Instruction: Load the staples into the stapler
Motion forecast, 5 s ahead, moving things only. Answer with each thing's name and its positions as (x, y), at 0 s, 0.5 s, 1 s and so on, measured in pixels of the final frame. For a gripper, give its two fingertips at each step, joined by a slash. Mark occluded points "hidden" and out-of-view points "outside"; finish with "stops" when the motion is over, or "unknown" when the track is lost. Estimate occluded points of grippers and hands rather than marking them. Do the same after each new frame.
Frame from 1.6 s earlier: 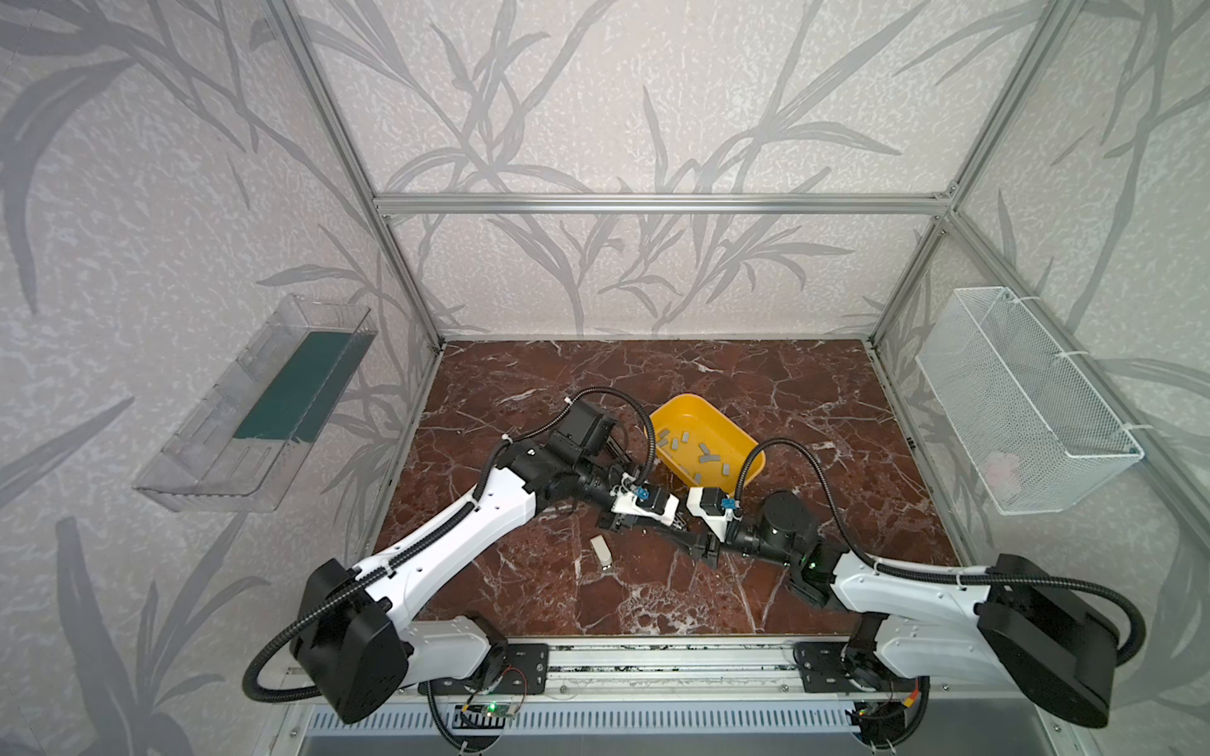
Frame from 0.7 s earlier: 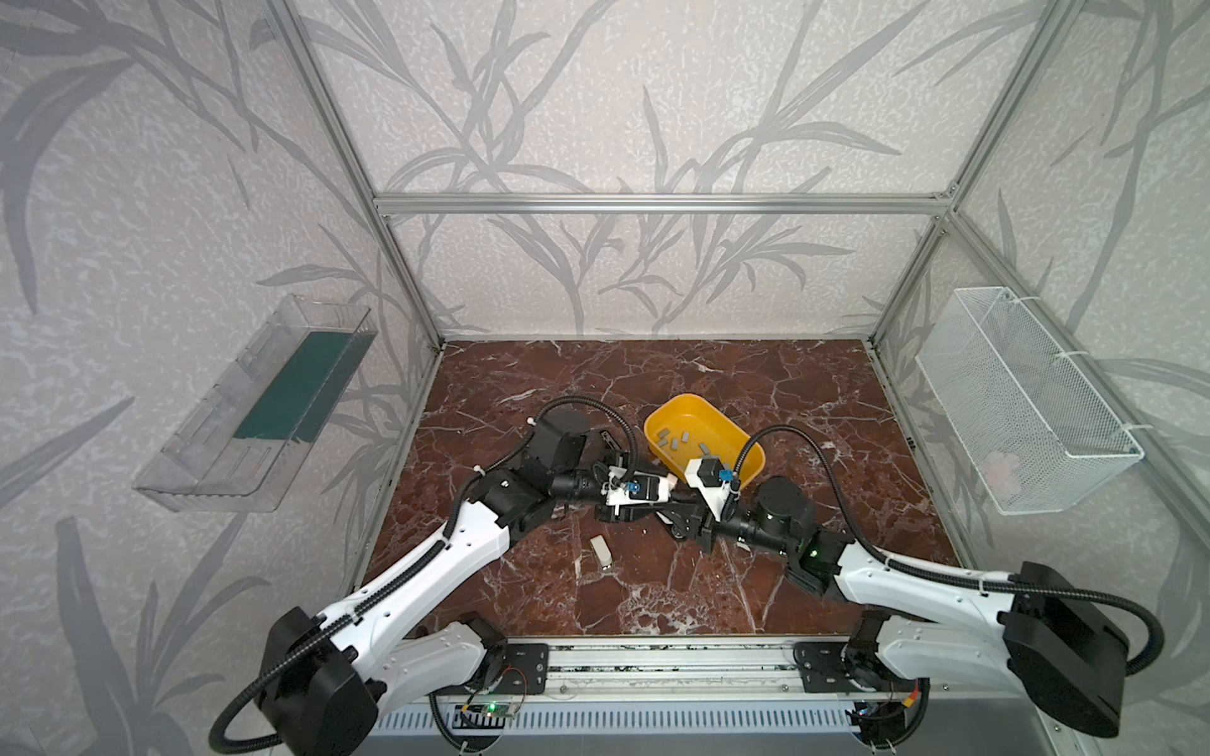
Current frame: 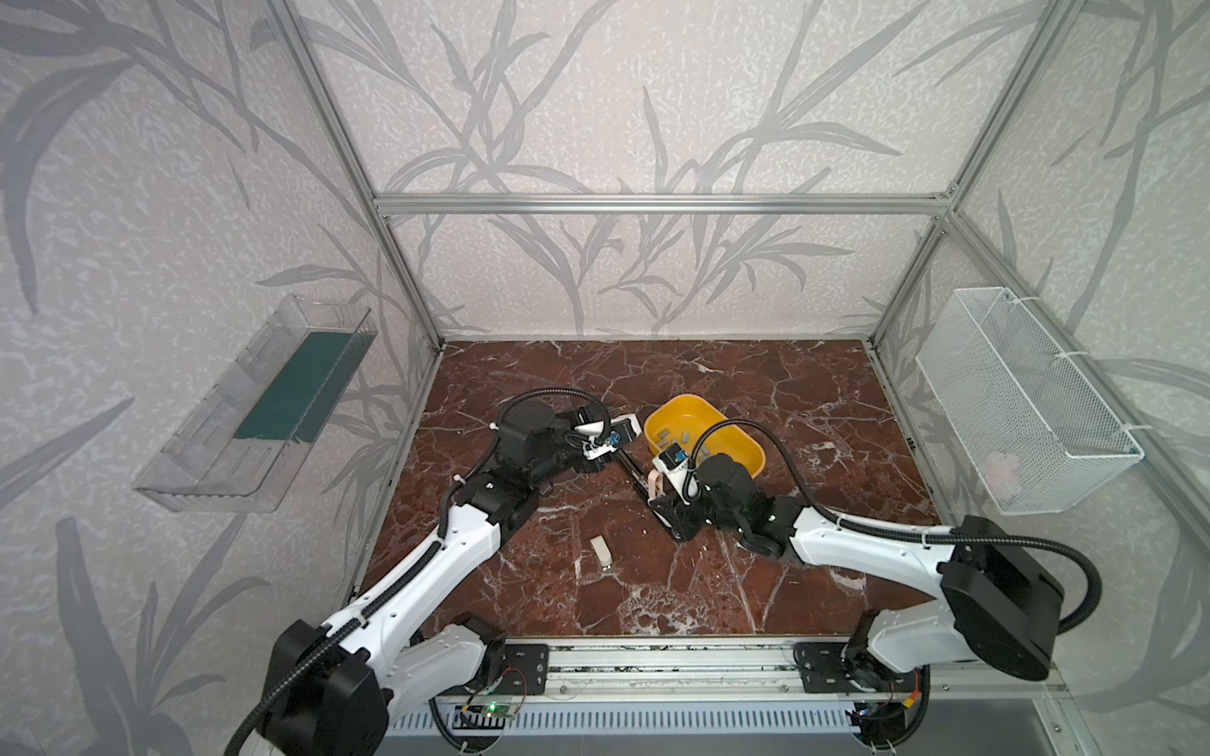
pink mini stapler: (654, 484) (636, 505) (627, 520) (629, 528) stops
robot's left gripper: (616, 403)/(627, 431) (612, 404)/(623, 431) (605, 403)/(616, 428) (606, 403)/(616, 429) (607, 406)/(616, 432) (642, 445)/(641, 474) (617, 533)/(602, 556) (616, 553)/(598, 573) (613, 558)/(606, 564) (614, 560)/(607, 566) (616, 550)/(605, 561)
robot's right gripper: (650, 504)/(658, 496) (628, 526)/(636, 516) (623, 539)/(630, 530) (623, 544)/(638, 527) (635, 530)/(665, 494) (718, 472)/(763, 454) (736, 469)/(782, 457) (728, 472)/(772, 459) stops

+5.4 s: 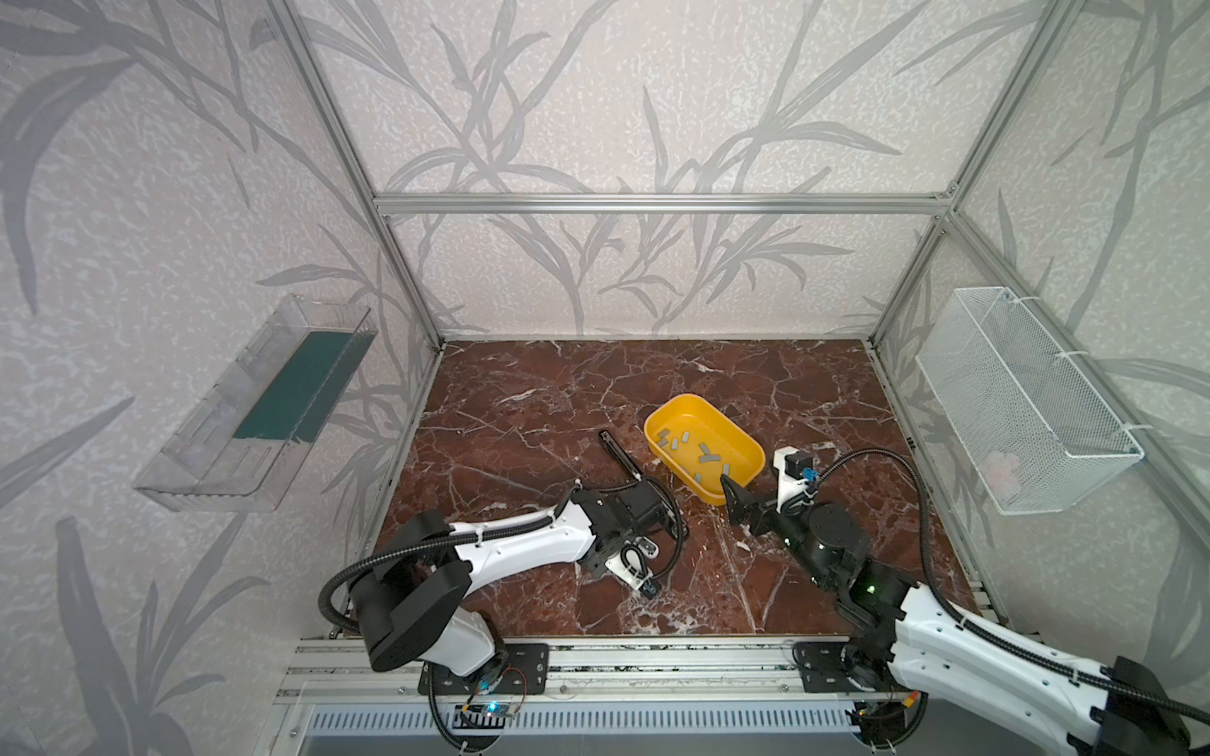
beige mini stapler: hidden hidden hidden hidden (677, 482) (677, 490) (676, 493) (675, 495) (679, 493) (667, 459) (671, 488)
robot's left gripper: (617, 540)/(604, 553) (612, 545)/(606, 552) (632, 510)/(628, 519) (669, 438)/(670, 449) (670, 464)/(669, 475) (673, 478)/(671, 489) (672, 480)/(670, 491) (681, 488)/(679, 499) (686, 489)/(685, 501) (672, 460)/(673, 471) (678, 492)/(676, 503)
robot's right gripper: (723, 475)/(766, 461) (723, 476)/(766, 462) (719, 476)/(752, 461) (692, 491)/(706, 478) (682, 495)/(692, 481) (684, 490)/(692, 479) (688, 485)/(694, 479) (681, 489)/(686, 483) (676, 494)/(686, 484) (692, 500)/(725, 467) (673, 525)/(689, 484)

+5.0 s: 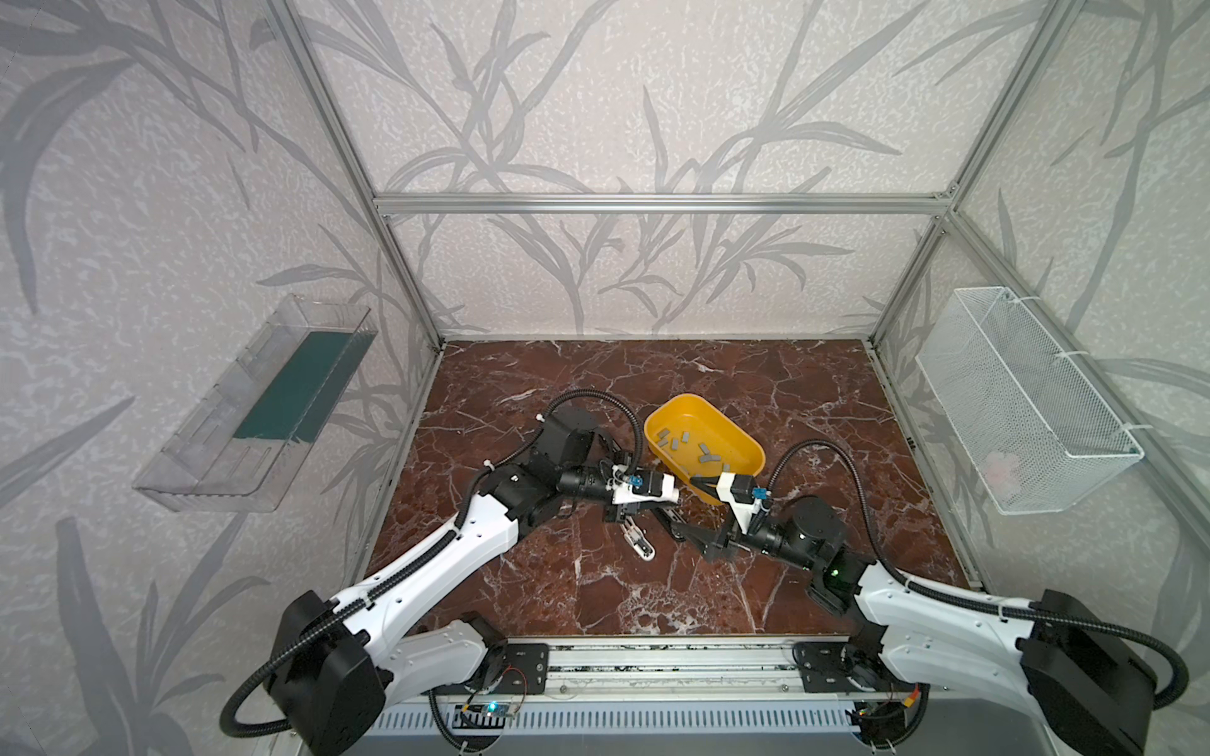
beige mini stapler: (671, 488) (681, 508) (679, 512) (687, 491) (681, 487) (660, 504) (628, 534) (609, 552) hidden hidden hidden
robot's left gripper: (678, 492)/(676, 503) (682, 508)/(679, 520) (681, 513)/(678, 525) (662, 439)/(668, 471) (595, 378)/(617, 398) (567, 369)/(592, 385) stops
robot's right gripper: (673, 525)/(689, 484) (656, 536)/(664, 507) (658, 529)/(662, 513) (672, 498)/(680, 488) (675, 487)/(684, 478) (641, 533)/(651, 523) (605, 563)/(615, 553) (593, 572)/(603, 562) stops

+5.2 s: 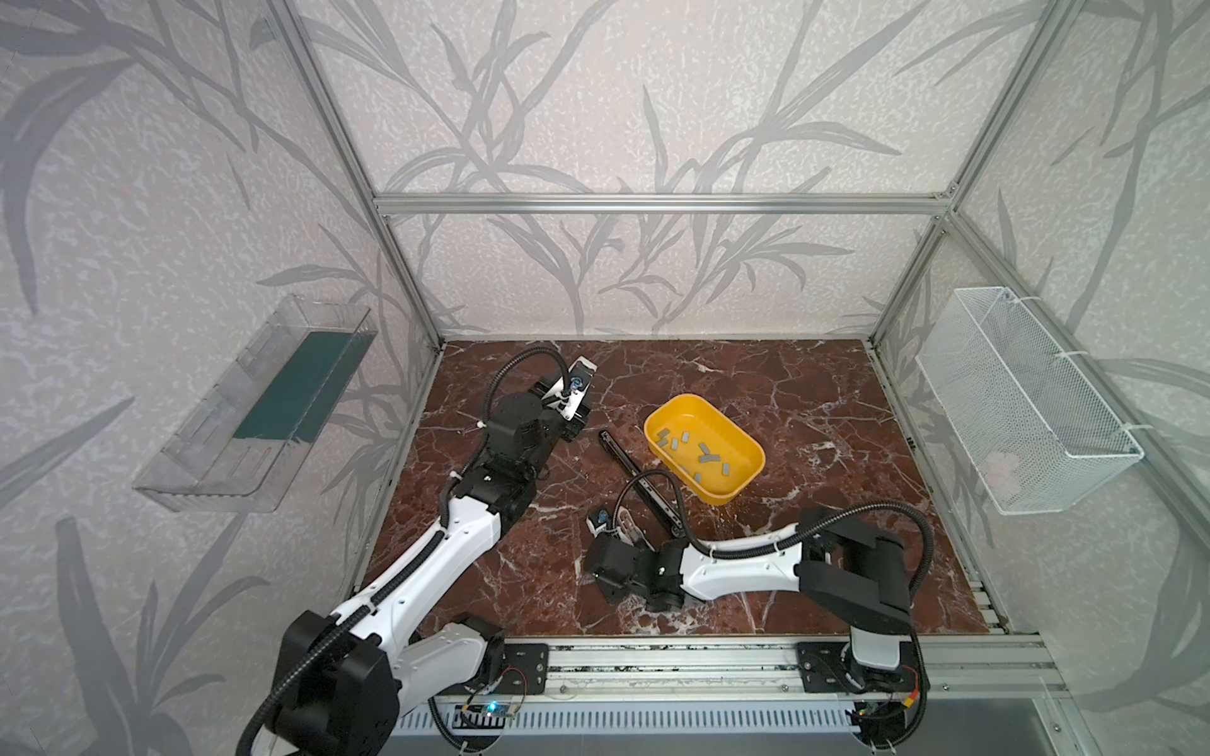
yellow tray of staples: (703, 448) (703, 448) (703, 448) (703, 448) (703, 448) (703, 448) (703, 448) (704, 450) (710, 456) (728, 476) (730, 484)
robot's left gripper: (565, 368)/(587, 384) (565, 369)/(588, 384) (566, 370)/(588, 385) (566, 370)/(588, 385) (538, 323)/(576, 328) (516, 474)/(553, 467) (508, 496)/(543, 489) stops
robot's right gripper: (600, 566)/(611, 559) (609, 557)/(621, 551) (607, 560)/(628, 548) (618, 545)/(635, 532) (686, 475)/(697, 471) (714, 460)/(725, 459) (717, 464)/(725, 462) (729, 467)/(737, 466) (737, 481)/(741, 480) (718, 519)/(722, 518) (718, 496)/(731, 493)

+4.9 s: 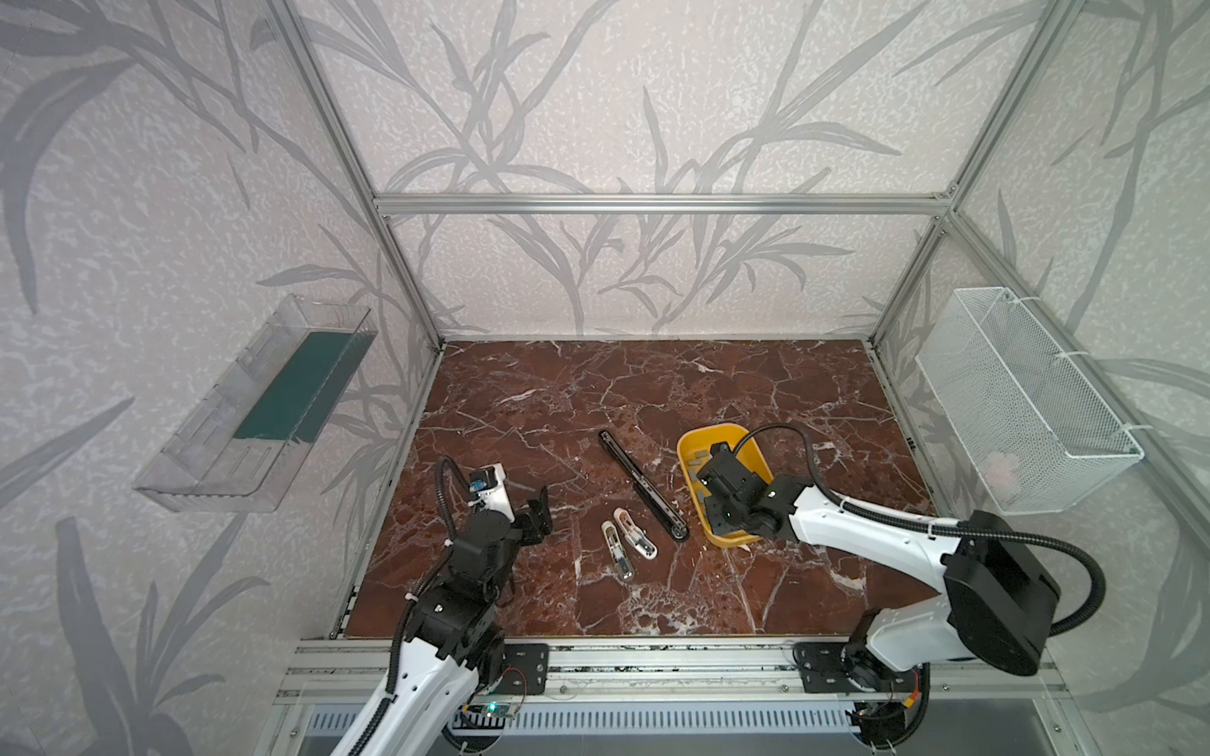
robot's right gripper: (717, 507)/(725, 505) (722, 465)/(744, 462) (714, 467)/(732, 465) (713, 458)/(730, 459) (712, 458)/(728, 458) (721, 463)/(736, 463) (724, 464)/(734, 464) (722, 464)/(732, 464) (723, 463)/(728, 463) (720, 457)/(724, 457) (723, 450)/(727, 450)

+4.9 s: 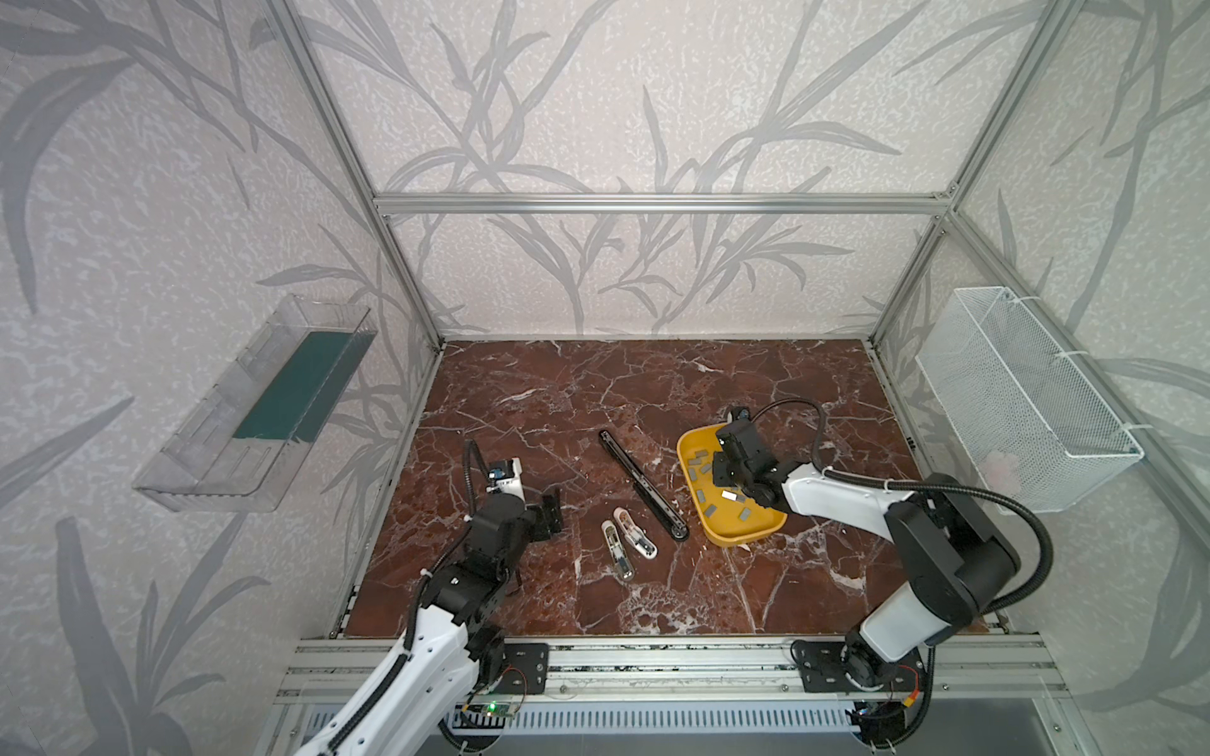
robot's right gripper: (723, 459)/(728, 459) (730, 452)/(734, 452) (713, 482)/(718, 481) (686, 497)/(690, 496) (649, 529)/(653, 527) (632, 534)/(637, 531) (630, 532)/(634, 530) (629, 534)/(634, 532) (625, 545)/(629, 543) (621, 553)/(625, 551) (618, 557)/(622, 555)

